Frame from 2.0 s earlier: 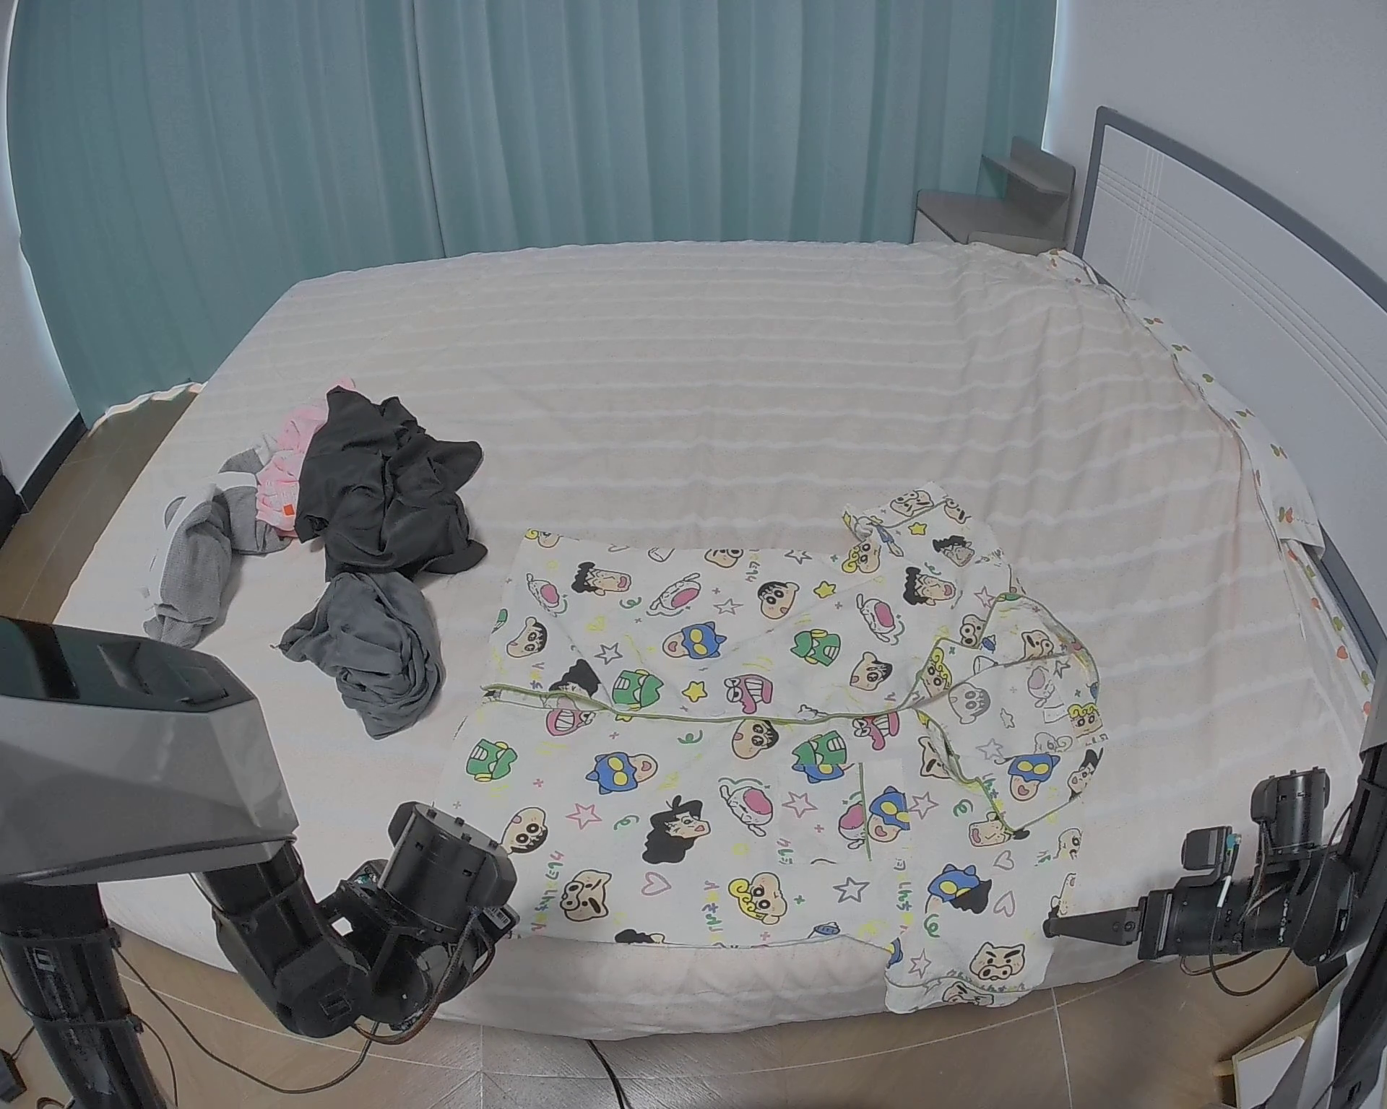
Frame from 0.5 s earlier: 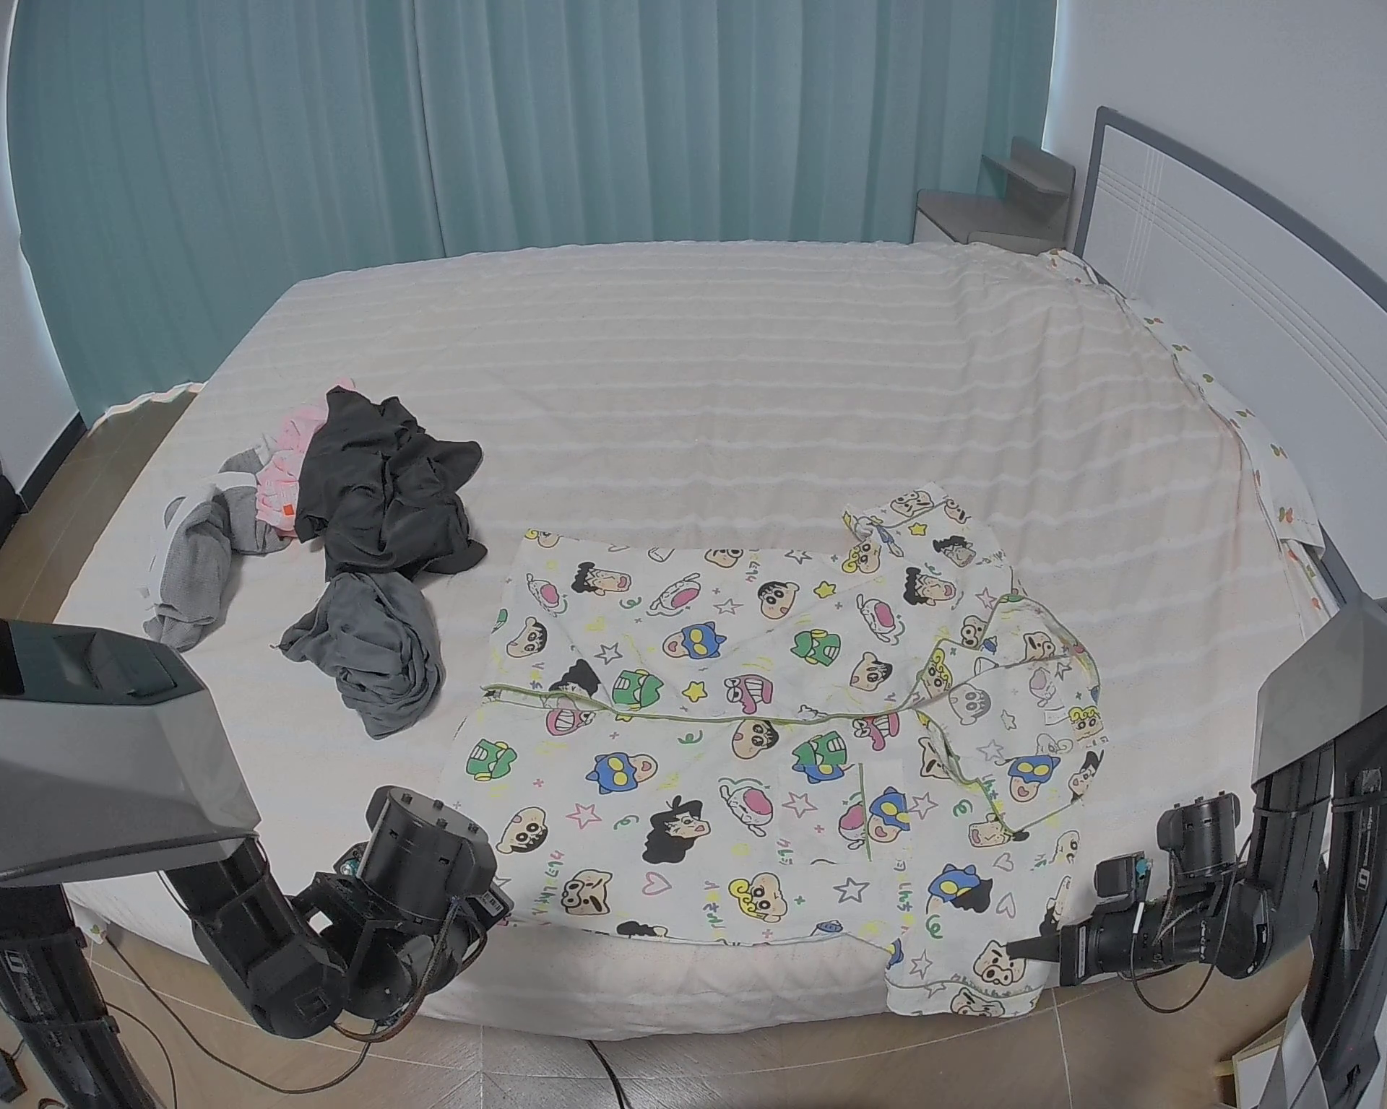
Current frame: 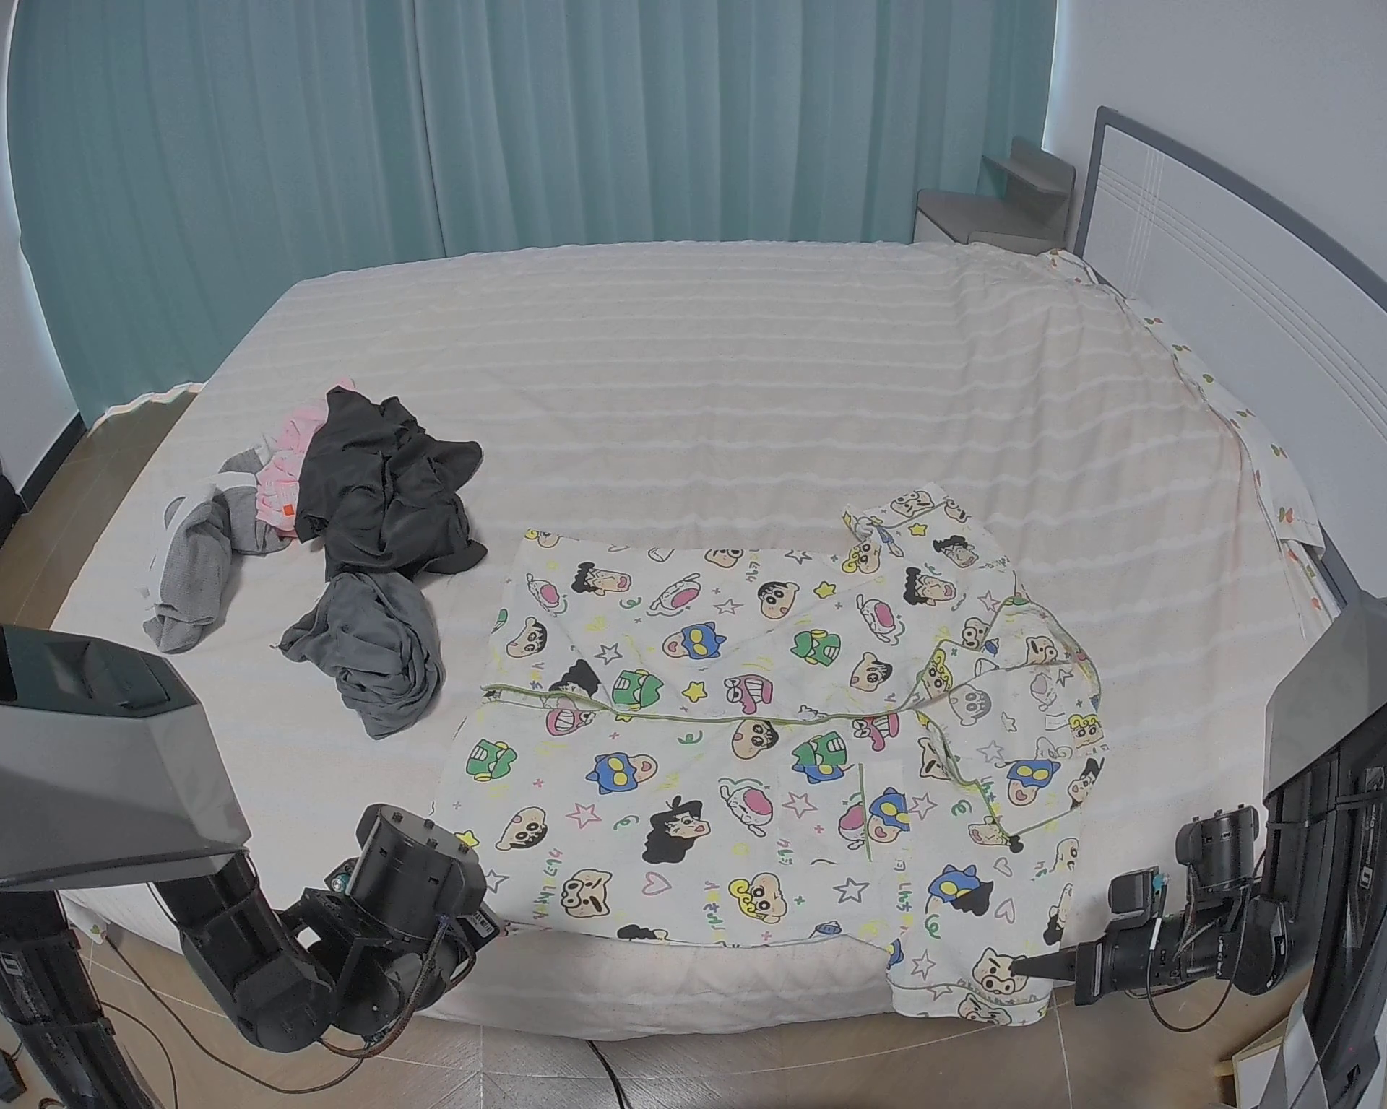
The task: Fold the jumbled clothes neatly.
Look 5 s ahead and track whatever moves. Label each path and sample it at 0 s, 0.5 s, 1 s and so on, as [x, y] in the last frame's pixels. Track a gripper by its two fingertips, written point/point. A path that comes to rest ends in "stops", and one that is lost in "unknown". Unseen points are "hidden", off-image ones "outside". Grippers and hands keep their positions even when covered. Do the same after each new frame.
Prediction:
white cartoon-print shirt: [778, 749] [778, 749] [778, 749] [778, 749] [778, 749] [777, 749] [776, 749] [779, 744] [789, 728] [803, 700] [789, 680]
robot's left gripper: [458, 920]/[463, 916] [452, 911]/[456, 908] [463, 946]/[477, 936] [407, 964]/[489, 911] [423, 937]/[499, 881] [477, 935]/[482, 932] [456, 935]/[460, 933] [462, 887]/[466, 884] [470, 805]/[474, 802] [491, 696]/[495, 692] [510, 656]/[514, 653]
robot's right gripper: [1014, 961]/[1017, 960] [1013, 965]/[1016, 964] [1007, 967]/[1009, 966] [1005, 973]/[1007, 971] [1005, 974]/[1007, 973] [1004, 974]/[1007, 973] [1005, 974]/[1007, 973] [1014, 950]/[1017, 949] [1030, 897]/[1032, 897] [1038, 778]/[1040, 778] [1057, 709]/[1058, 710]

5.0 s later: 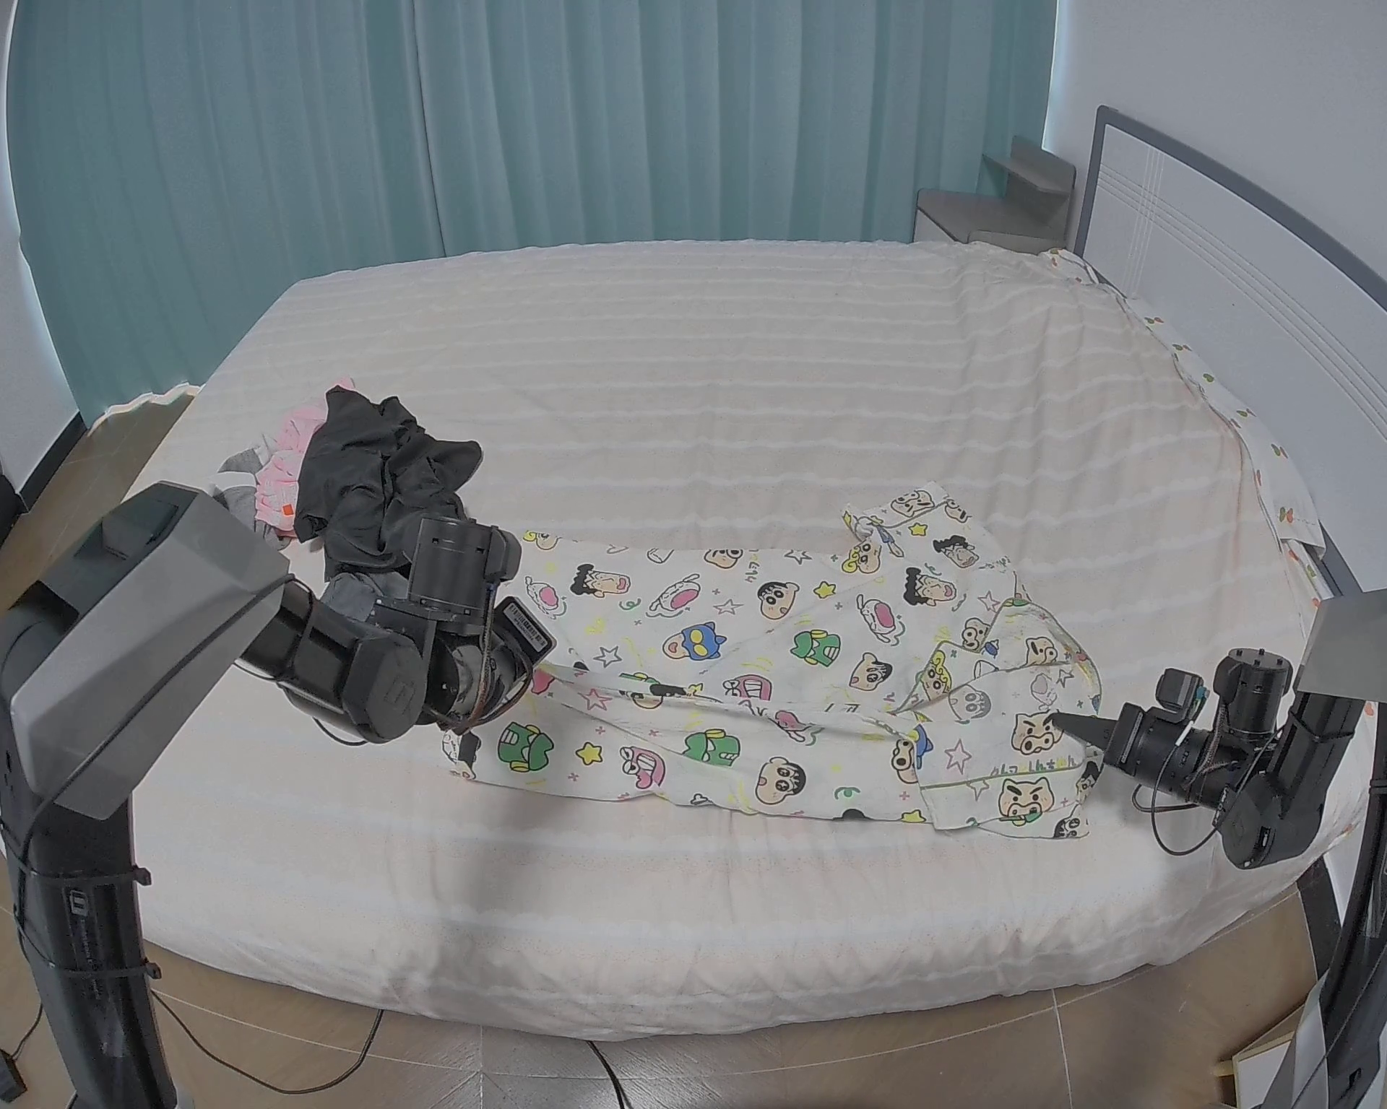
white cartoon-print shirt: [789, 680] [789, 680] [789, 680] [789, 686] [789, 692] [789, 714] [789, 743] stops
robot's left gripper: [510, 656]/[514, 653] [531, 657]/[535, 654] [496, 681]/[561, 612] [440, 661]/[500, 587] [393, 757]/[444, 664] [388, 798]/[427, 693] [397, 819]/[439, 715] stops
robot's right gripper: [1057, 709]/[1058, 710] [1054, 696]/[1056, 697] [1047, 679]/[1085, 704] [1099, 659]/[1131, 705] [1033, 709]/[1071, 777] [983, 809]/[1031, 877] [960, 831]/[1005, 901] [989, 856]/[993, 863] [990, 818]/[992, 821] [992, 783]/[994, 786] [1004, 796]/[1007, 799]

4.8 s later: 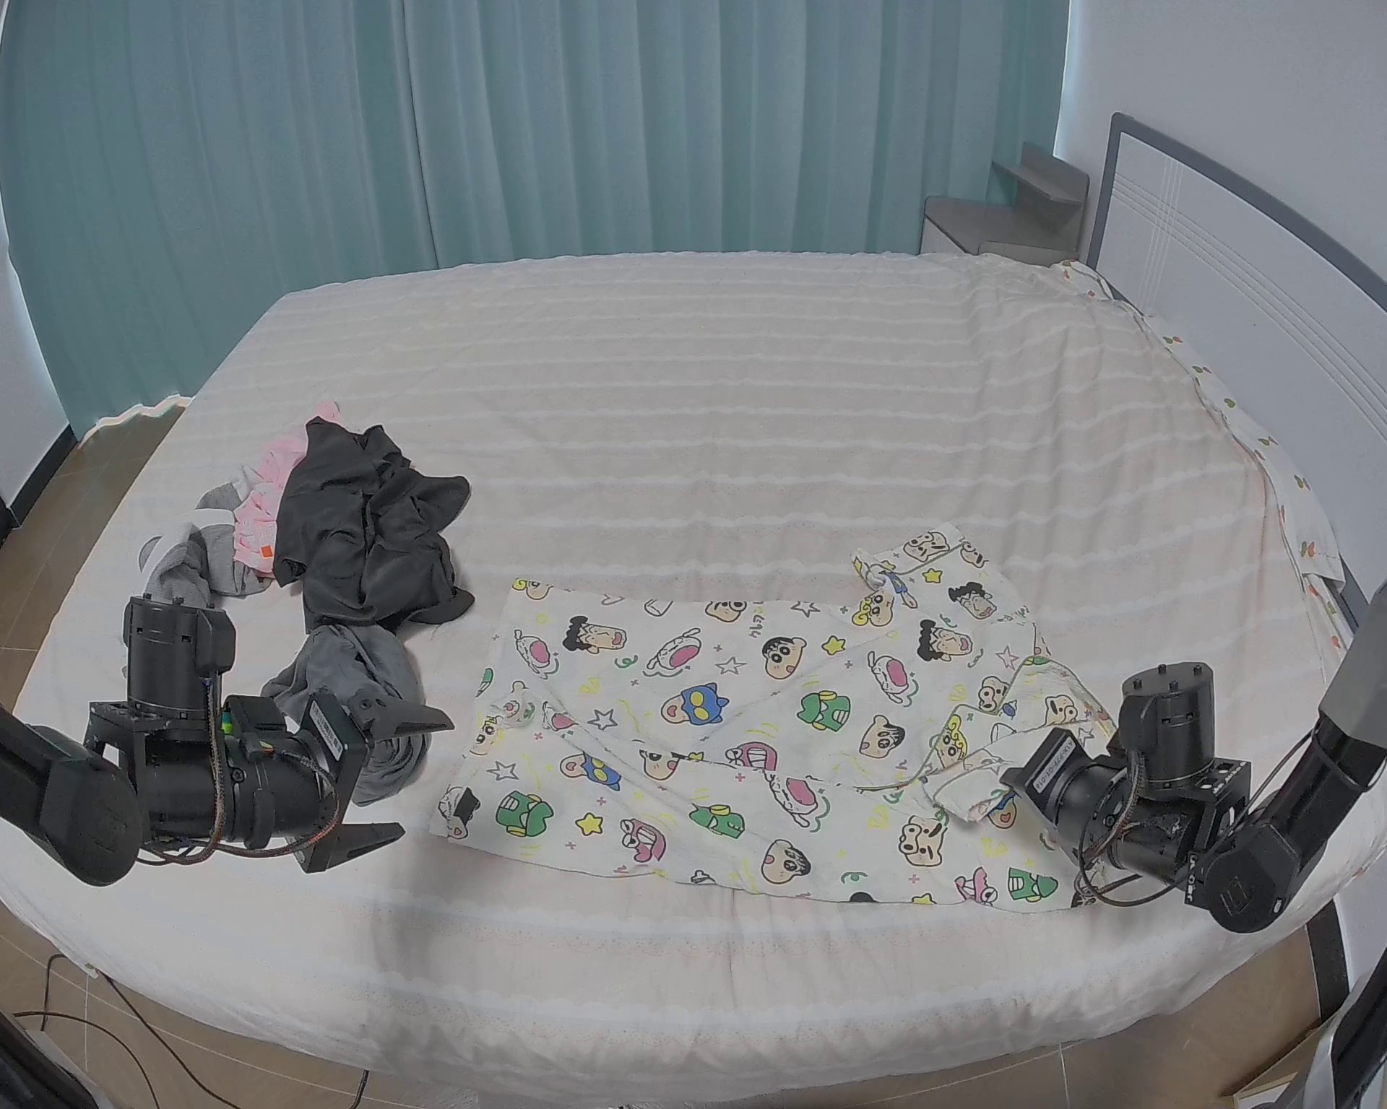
robot's left gripper: [398, 824]/[441, 721] [398, 824]/[441, 721] [399, 827]/[443, 724] [401, 830]/[445, 728] [400, 831]/[444, 729] [397, 800]/[447, 709] [391, 746]/[474, 760] [441, 738]/[516, 767] [465, 729]/[542, 760] [474, 722]/[552, 753] [501, 738]/[538, 748]
robot's right gripper: [1005, 766]/[1008, 769] [983, 845]/[987, 848] [957, 872]/[1002, 904] [970, 849]/[1034, 901] [970, 791]/[1026, 850] [1004, 771]/[1042, 832] [1041, 754]/[1062, 826] [1057, 748]/[1074, 822] [1056, 750]/[1072, 824] [1051, 758]/[1068, 831] [1047, 761]/[1065, 833]

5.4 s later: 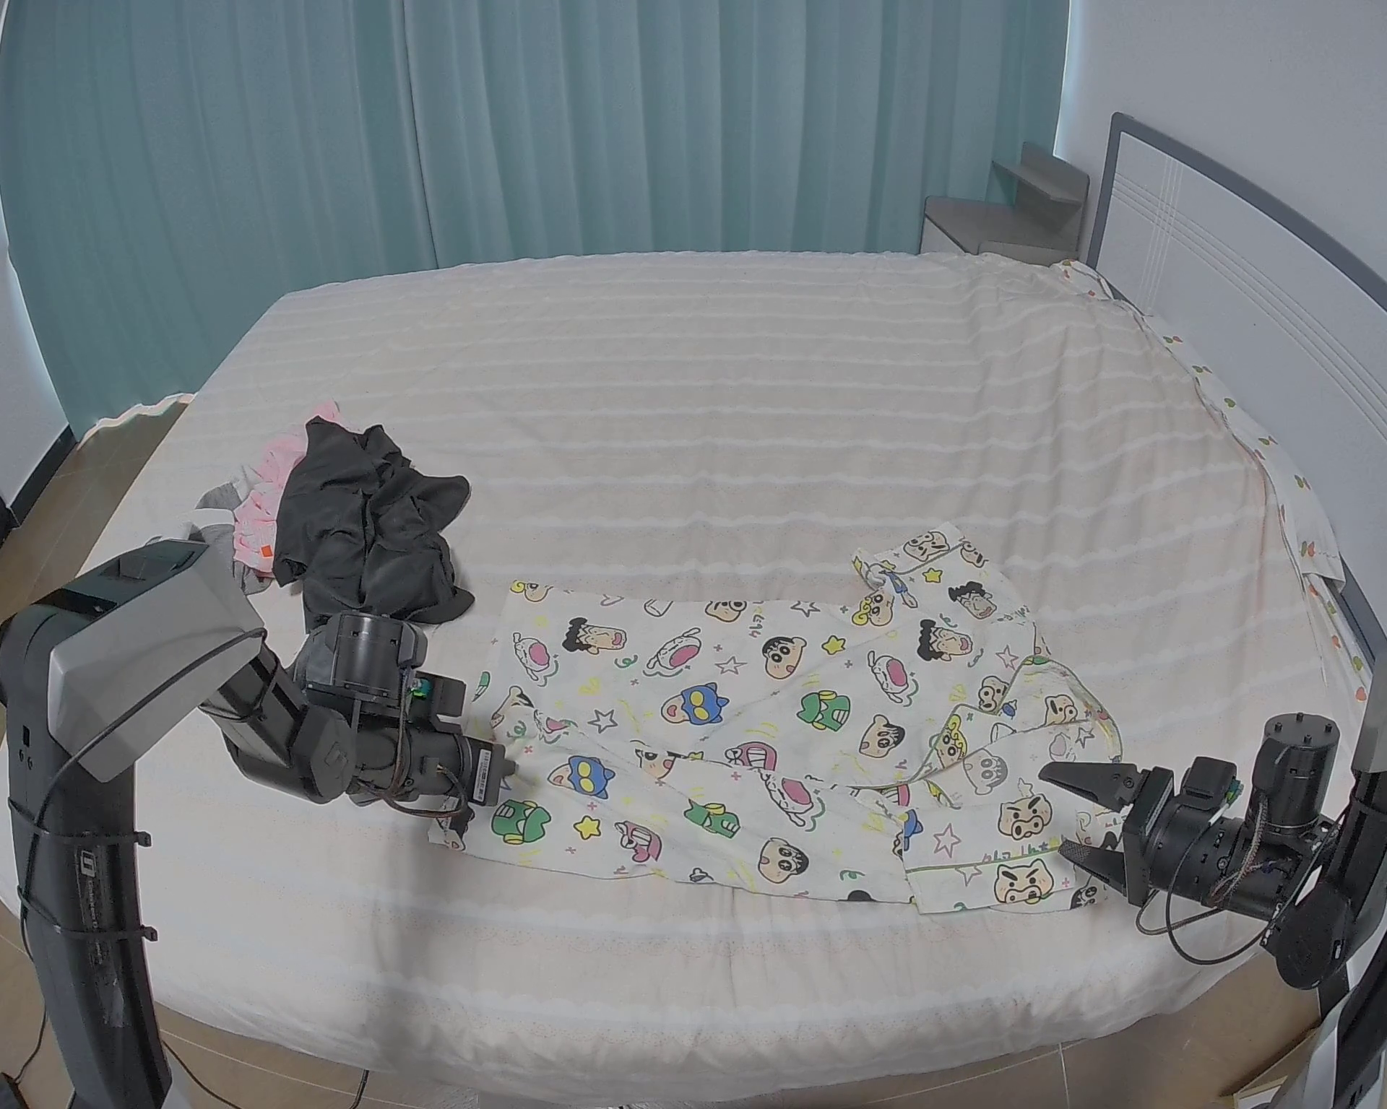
white cartoon-print shirt: [789, 745] [786, 747] [783, 749] [782, 751] [780, 753] [778, 754] [778, 754] [778, 759] [782, 817] [784, 859] [765, 870]
robot's left gripper: [503, 759]/[507, 760] [484, 770]/[487, 770] [470, 787]/[474, 788] [450, 823]/[454, 824] [447, 824]/[459, 826] [396, 779]/[478, 792] [448, 750]/[534, 739] [435, 786]/[511, 734] [436, 823]/[509, 759] [445, 825]/[514, 750] [456, 844]/[527, 773]
robot's right gripper: [1046, 763]/[1064, 835] [1034, 777]/[1054, 847] [1021, 774]/[1042, 844] [1003, 785]/[1028, 853] [1003, 788]/[1027, 856] [1004, 789]/[1029, 857] [1008, 784]/[1032, 852] [1016, 767]/[1040, 837] [1051, 742]/[1070, 815] stops

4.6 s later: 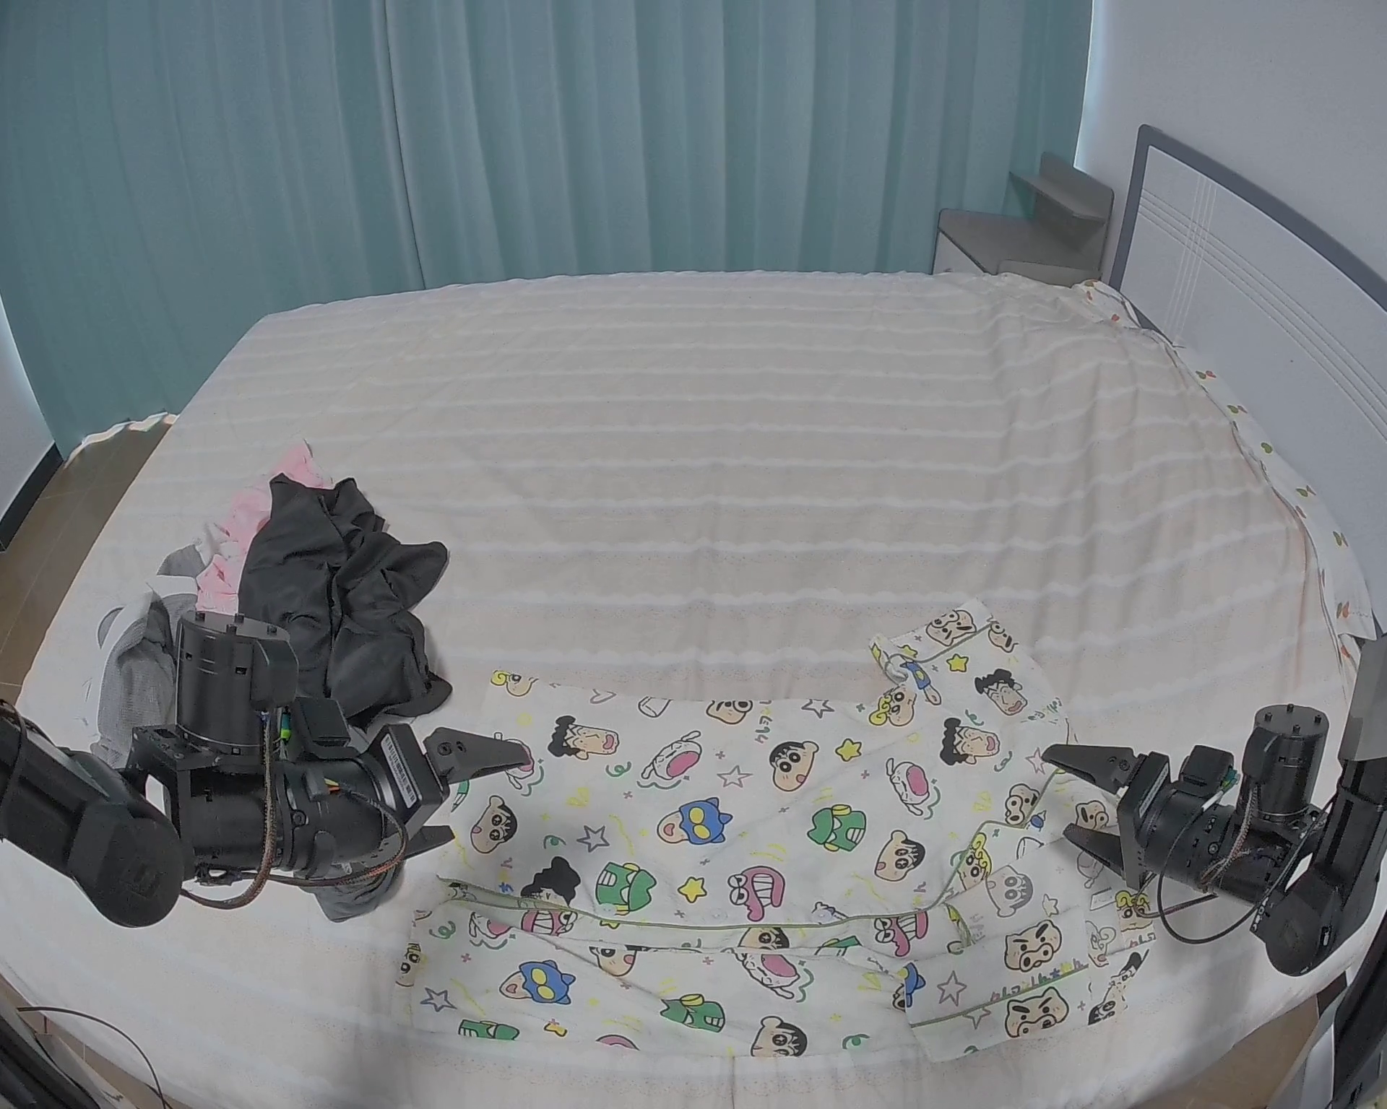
robot's left gripper: [447, 828]/[517, 753] [456, 845]/[528, 774] [408, 715]/[493, 675] [424, 656]/[507, 646] [451, 694]/[530, 686] [493, 703]/[522, 700] [499, 695]/[502, 695] [486, 691]/[490, 691] stops
robot's right gripper: [1049, 745]/[1069, 818] [1049, 745]/[1068, 818] [1043, 752]/[1063, 825] [1037, 758]/[1058, 829] [1031, 766]/[1054, 835] [1031, 755]/[1054, 823] [1018, 662]/[1058, 726] [993, 612]/[1056, 649] [975, 652]/[1038, 680] [952, 666]/[1013, 694] [978, 695]/[981, 696]

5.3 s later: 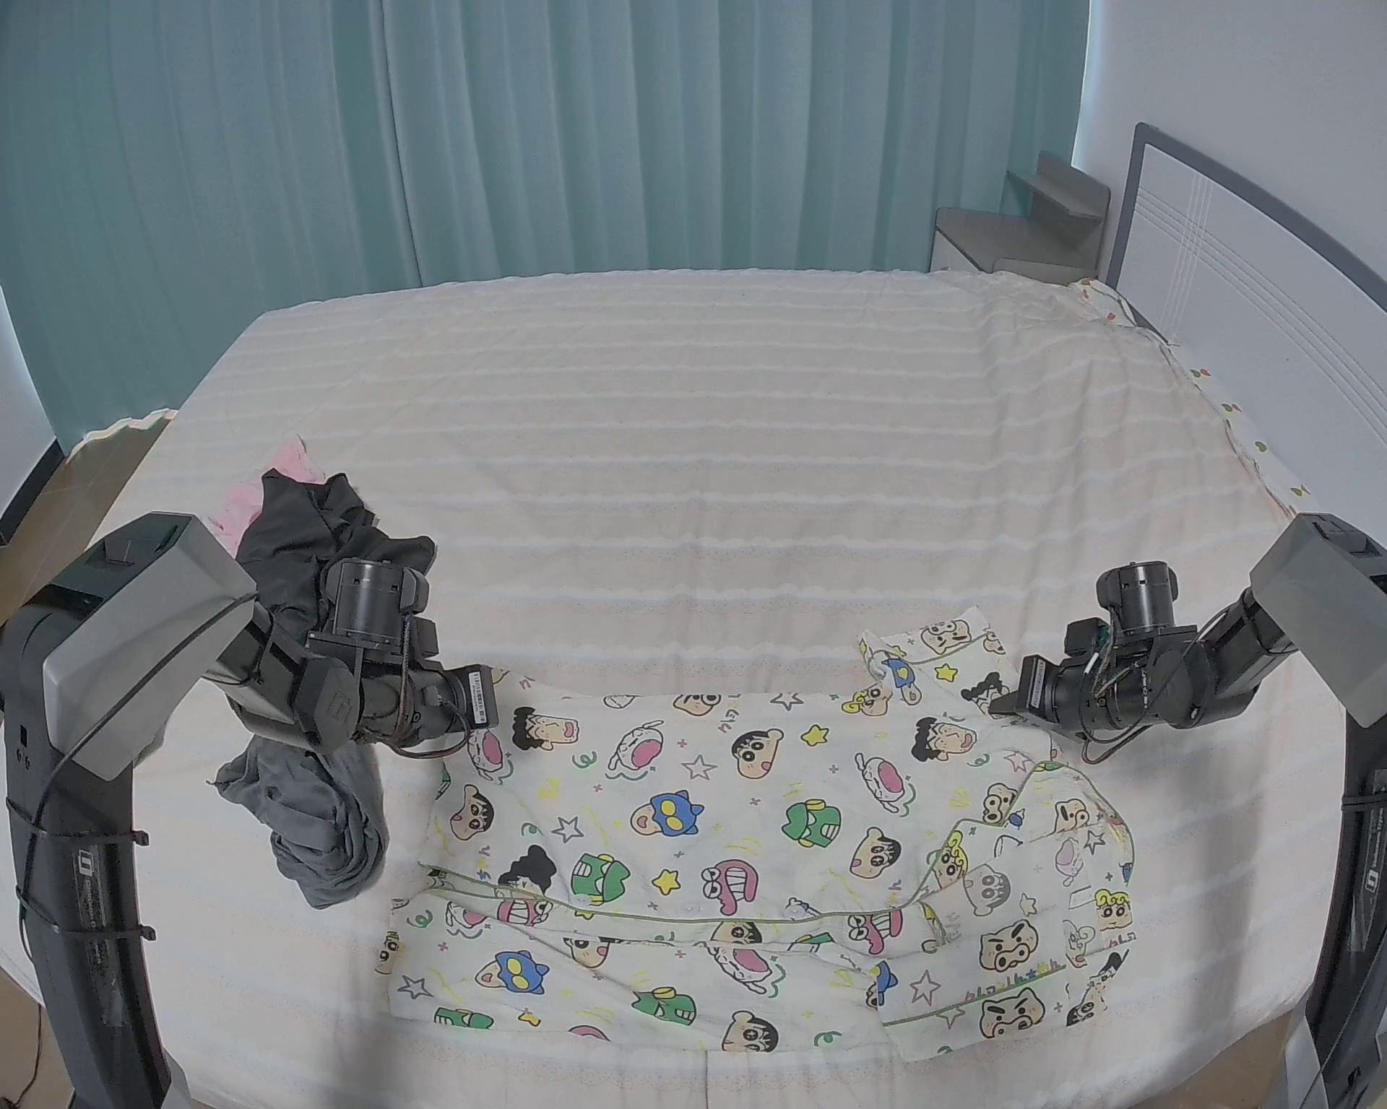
white cartoon-print shirt: [761, 866] [761, 865] [761, 863] [762, 874] [763, 894] [761, 915] [761, 926] stops
robot's left gripper: [482, 701]/[486, 700] [476, 691]/[480, 690] [468, 690]/[471, 689] [456, 705]/[460, 704] [443, 737]/[447, 737] [437, 788]/[440, 788] [438, 843]/[442, 843] [441, 876]/[445, 876] [420, 889]/[473, 896] [380, 868]/[462, 870] [357, 840]/[407, 793]
robot's right gripper: [991, 698]/[994, 699] [998, 686]/[1000, 687] [1009, 683]/[1012, 684] [1024, 711]/[1026, 713] [1031, 765]/[1033, 766] [1033, 834]/[1035, 834] [1032, 896]/[1034, 896] [1032, 920]/[1034, 919] [1033, 926]/[1036, 925] [1036, 912]/[1081, 896] [1092, 838]/[1133, 841]

